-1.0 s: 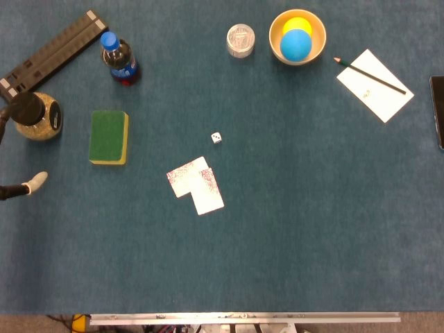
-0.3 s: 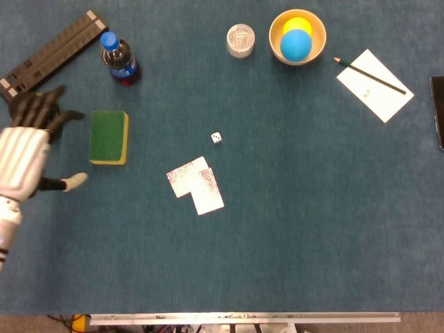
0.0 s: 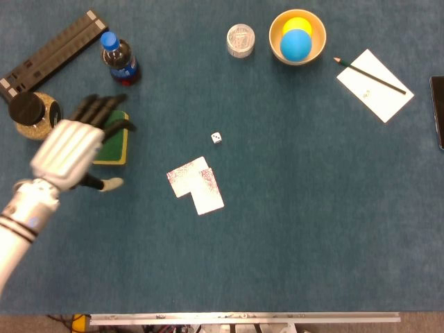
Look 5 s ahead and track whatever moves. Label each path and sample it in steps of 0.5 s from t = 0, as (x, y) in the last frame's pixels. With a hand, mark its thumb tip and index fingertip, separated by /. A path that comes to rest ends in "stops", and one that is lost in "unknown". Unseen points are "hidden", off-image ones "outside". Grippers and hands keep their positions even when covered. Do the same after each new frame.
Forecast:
small white die: (216, 138) (216, 138) (216, 138) (216, 138) (216, 138) (213, 139) (203, 137) (196, 139) (196, 139) (195, 139) (182, 144)
five-fingered robot hand: (122, 182)/(135, 129) (187, 182)/(187, 135) (228, 171)/(221, 134) (243, 164)/(231, 132) (240, 165)/(225, 137) (236, 164)/(220, 140) (224, 162)/(208, 137) (217, 162)/(201, 136) (224, 162)/(208, 137) (217, 162)/(201, 138) (203, 162)/(186, 140)

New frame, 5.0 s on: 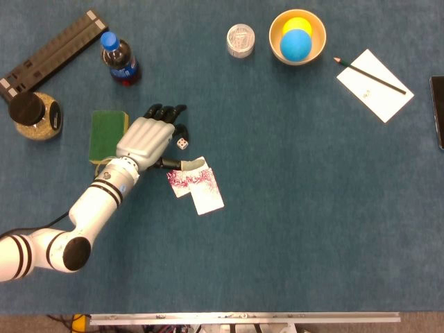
small white die: (182, 144) (180, 144) (180, 144) (180, 144) (178, 143) (171, 142) (163, 143) stops
five-fingered robot hand: (203, 162)/(186, 140) (205, 160)/(188, 135) (201, 160)/(183, 139) (207, 167)/(189, 142) (202, 167)/(184, 145) (194, 163)/(176, 142) (184, 162)/(165, 141) (167, 156)/(155, 123) (132, 146)/(135, 86) (60, 158)/(47, 96) (14, 181)/(0, 128)

